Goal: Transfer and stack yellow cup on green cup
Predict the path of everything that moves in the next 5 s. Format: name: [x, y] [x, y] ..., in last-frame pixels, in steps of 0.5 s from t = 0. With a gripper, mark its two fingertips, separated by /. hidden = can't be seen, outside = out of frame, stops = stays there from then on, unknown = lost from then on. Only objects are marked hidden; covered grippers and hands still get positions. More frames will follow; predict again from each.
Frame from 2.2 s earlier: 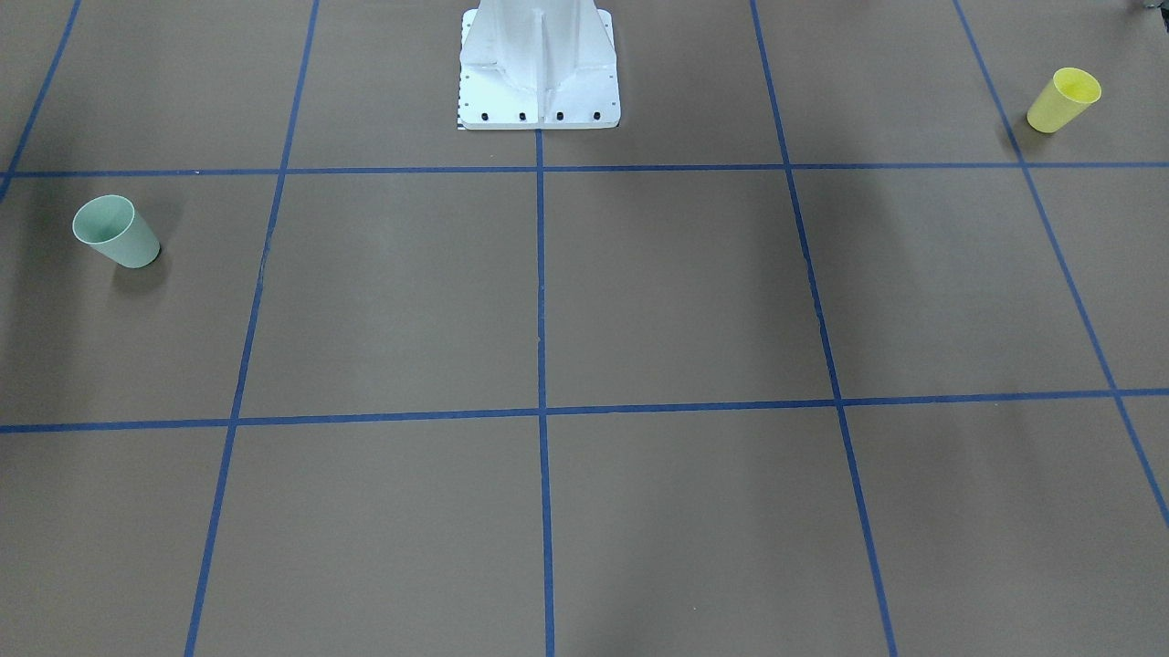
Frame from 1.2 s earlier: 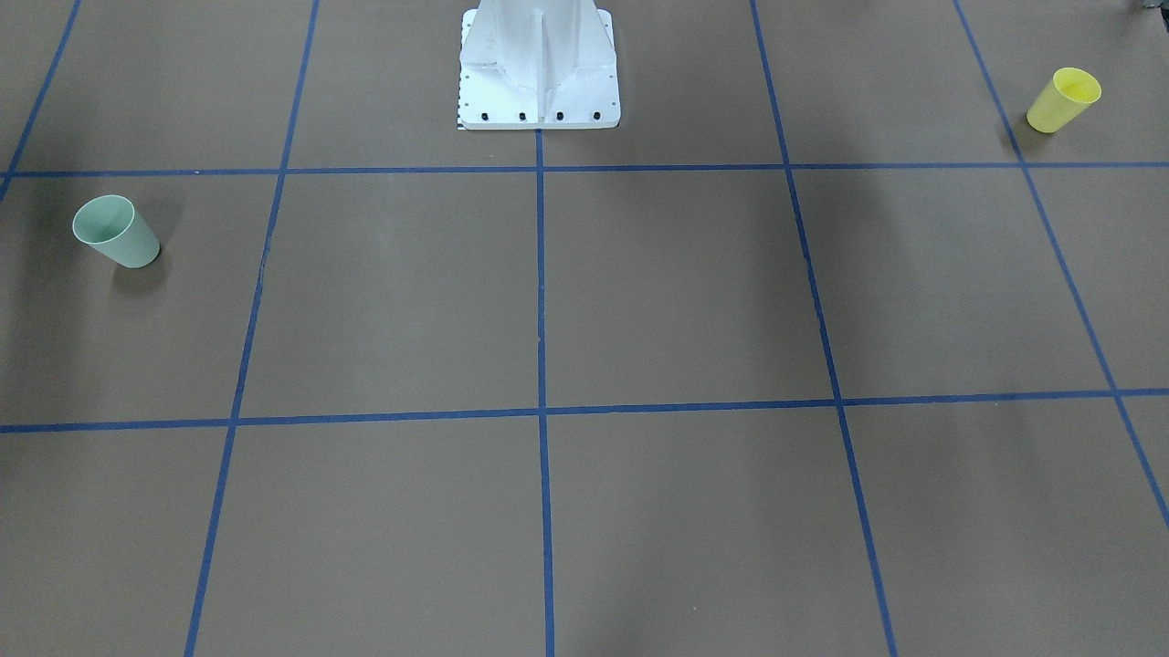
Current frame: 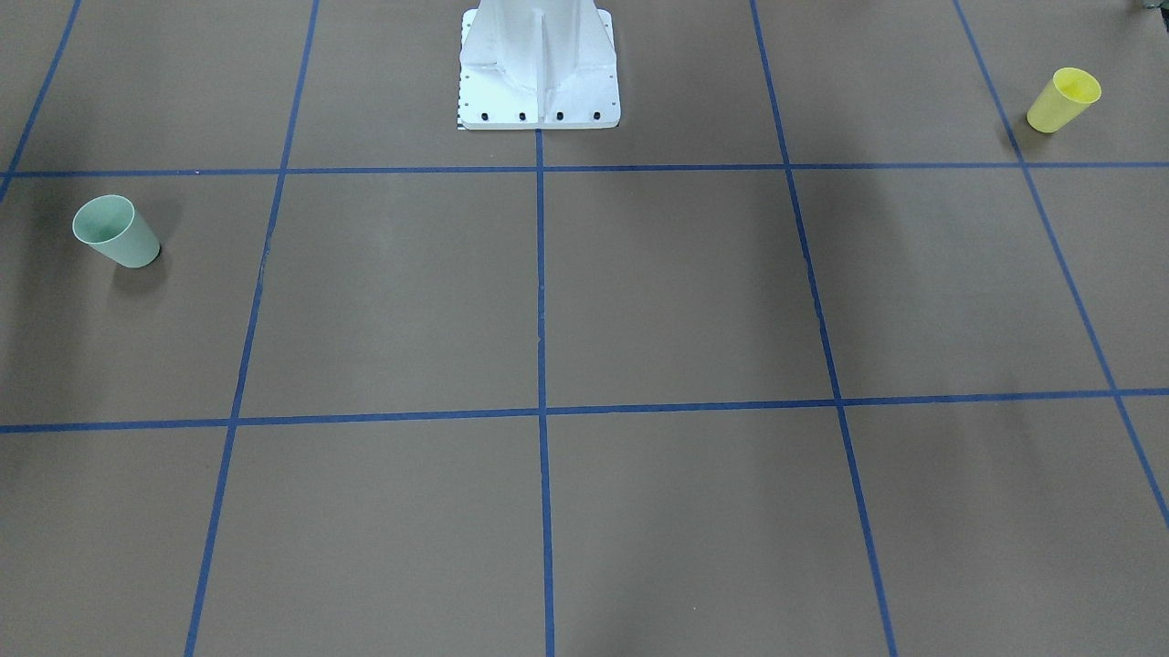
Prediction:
robot's left gripper: outside outside outside outside/[1149, 235] [1147, 242]/[1094, 265] [1070, 224]/[1033, 265] [1030, 174]/[1015, 226] [1003, 126]/[1009, 179] [1011, 108]/[1030, 156] [1034, 102]/[1061, 147] [1029, 95]/[1060, 136]
robot's right gripper: outside outside outside outside outside outside outside outside outside [9, 293]/outside [11, 292]/outside

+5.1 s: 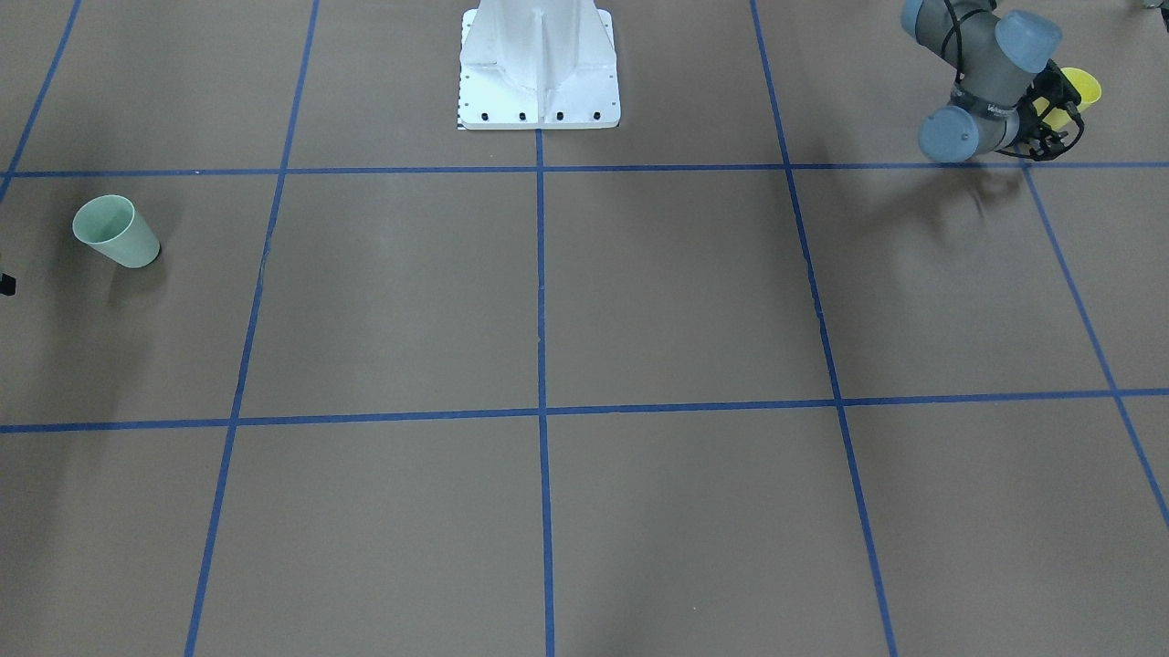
yellow cup: [1063, 100] [1063, 100] [1063, 100] [1063, 100] [1063, 100] hidden hidden hidden hidden hidden [977, 493]
robot's left gripper: [1027, 94]/[1059, 134] [1029, 90]/[1062, 129] [1045, 84]/[1079, 122] [1046, 83]/[1081, 119] [1045, 82]/[1078, 118] [1069, 76]/[1094, 103] [1121, 60]/[1143, 91] outside outside outside [1069, 466]/[1025, 489]
robot's right gripper: [11, 292]/outside [10, 292]/outside [11, 291]/outside [13, 292]/outside [14, 291]/outside [16, 288]/outside [18, 288]/outside [21, 294]/outside [24, 313]/outside [30, 342]/outside [33, 374]/outside

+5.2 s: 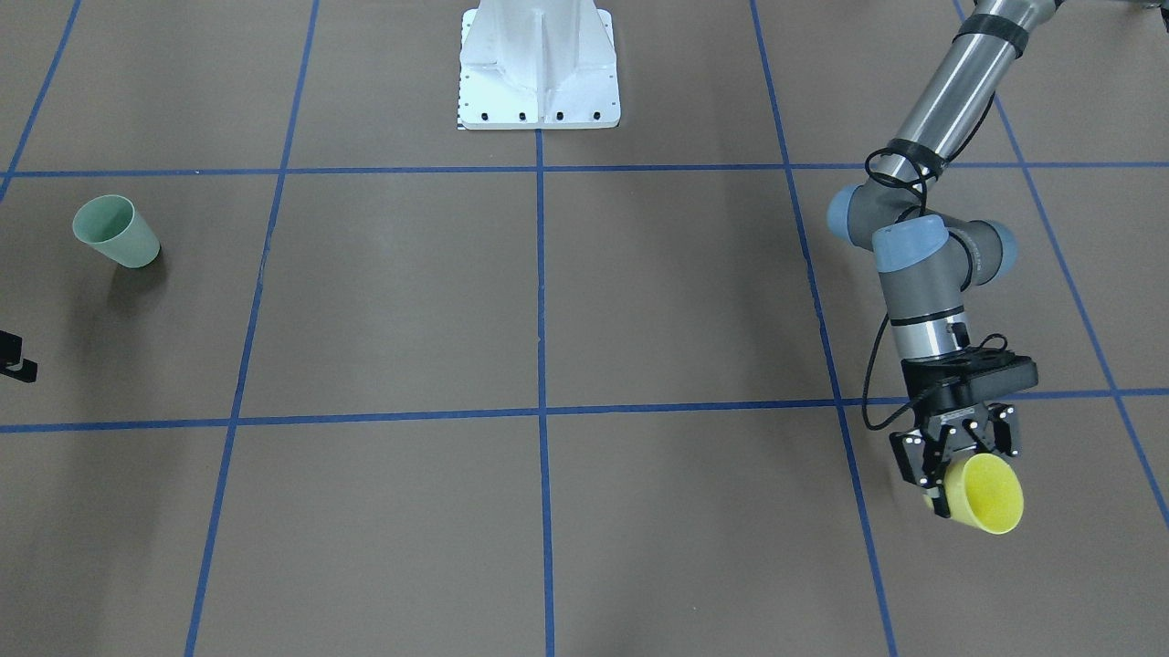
yellow cup: [977, 493] [776, 463] [683, 404] [603, 341] [522, 279] [501, 269] [488, 265] stops
robot's left gripper: [1000, 498]/[951, 513] [792, 488]/[739, 480] [630, 408]/[584, 381] [565, 348]/[526, 315] [522, 307]/[487, 274] [495, 298]/[461, 263] stops
robot's right gripper: [36, 378]/outside [64, 397]/outside [176, 375]/[97, 389] [346, 322]/[273, 331] [431, 279]/[362, 290] [466, 255]/[399, 270] [468, 249]/[402, 263] [477, 247]/[412, 261] [479, 250]/[418, 261] [472, 254]/[434, 260] [472, 253]/[439, 258]

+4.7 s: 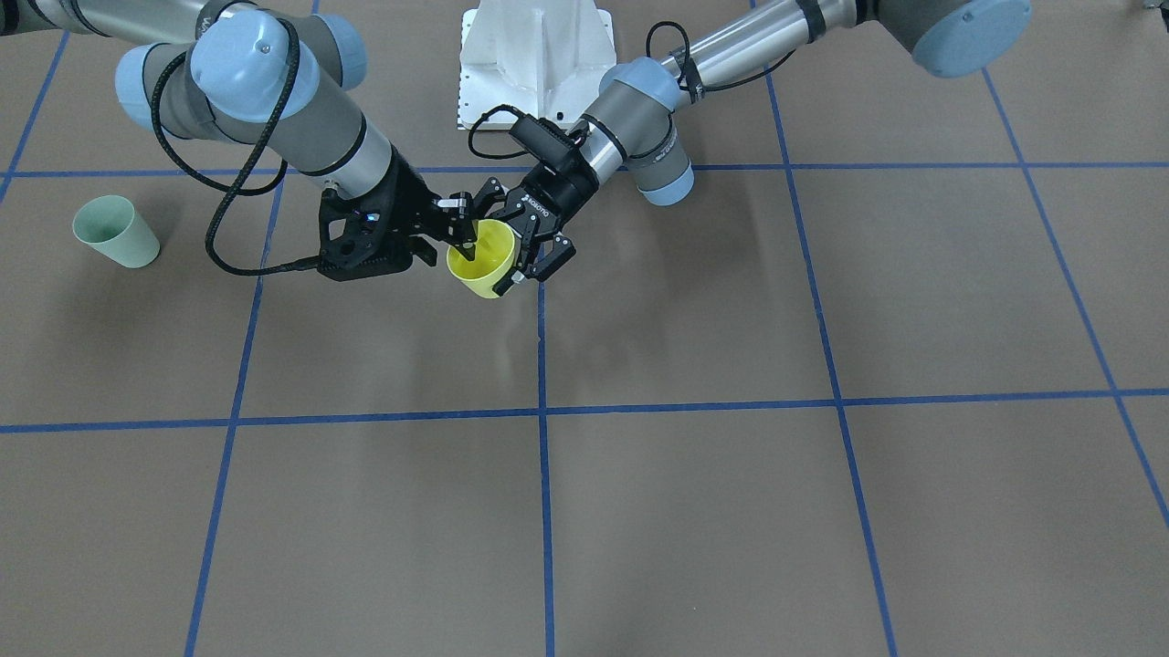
yellow cup: [482, 259] [482, 258] [482, 256] [478, 252] [430, 263] [331, 296] [222, 300] [106, 277] [85, 254] [78, 231] [70, 208]
robot's left gripper: [493, 293]/[459, 261] [492, 292]/[457, 260] [492, 291]/[457, 260] [493, 284]/[447, 242] [493, 282]/[447, 239] [493, 286]/[445, 242] [531, 322]/[473, 286] [649, 425]/[580, 400] [728, 484]/[654, 464] [741, 491]/[667, 472] [740, 490]/[667, 471]
robot's right gripper: [471, 254]/[436, 260] [472, 253]/[442, 258] [468, 253]/[448, 257] [459, 252]/[456, 253] [426, 263]/[423, 264] [319, 302]/[316, 302] [194, 302]/[191, 302] [72, 278]/[69, 277] [21, 221]/[18, 221] [27, 209]/[24, 209] [35, 205]/[32, 205]

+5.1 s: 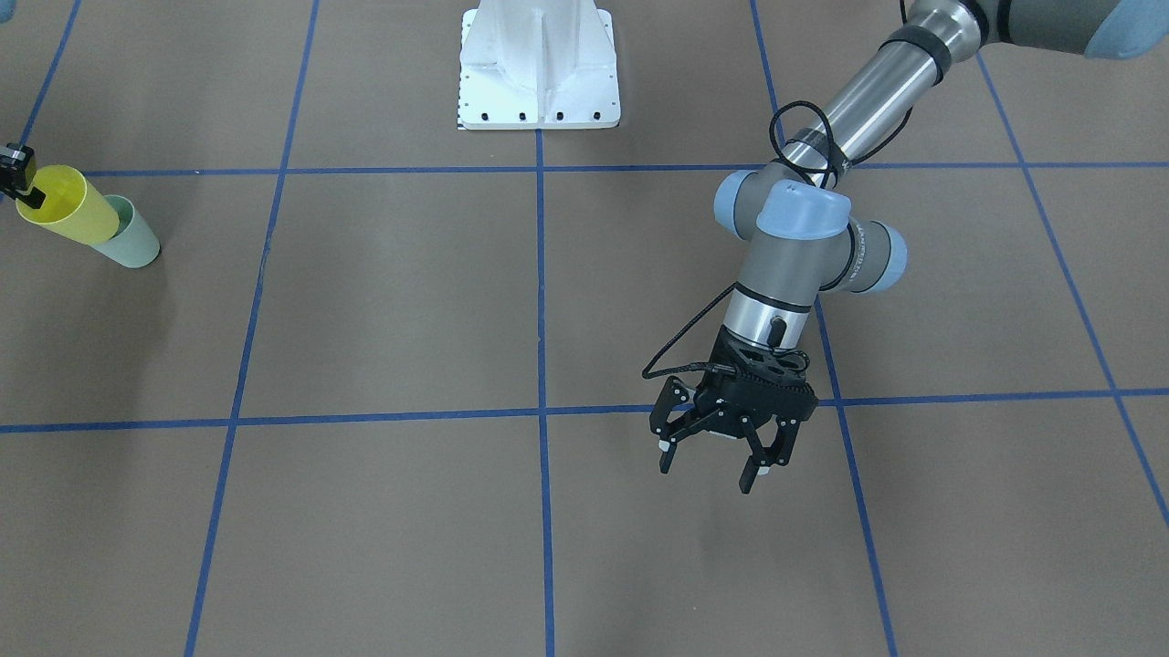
yellow cup: [69, 204] [73, 200] [83, 205] [97, 215] [108, 223] stops
robot's left gripper: [740, 490]/[667, 471] [739, 489]/[666, 471] [740, 489]/[667, 471] [763, 496]/[689, 480] [895, 536]/[813, 529] [1082, 544]/[983, 531] outside/[1086, 449] outside/[1156, 374] outside/[1161, 310] outside/[1158, 286] outside
robot's right gripper: [35, 205]/[32, 205] [40, 198]/[37, 198] [41, 200]/[38, 199] [62, 200]/[11, 197] [55, 236]/outside [31, 312]/outside outside outside outside outside outside

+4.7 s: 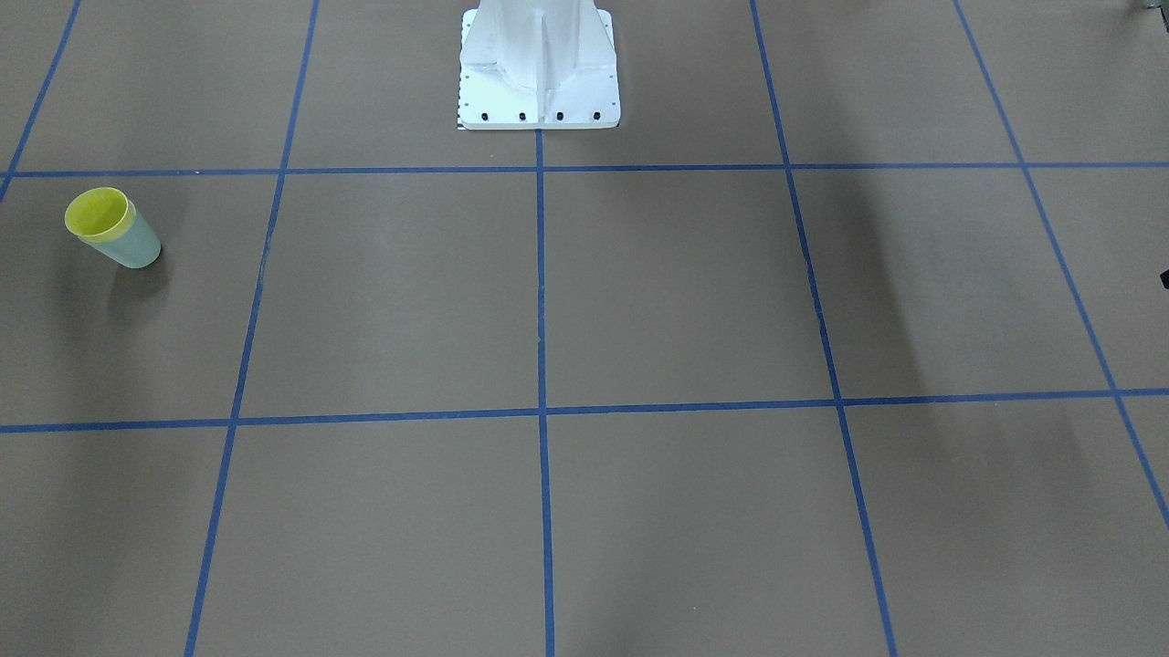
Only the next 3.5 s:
robot's left gripper: outside/[1163, 283] outside outside outside outside outside outside outside

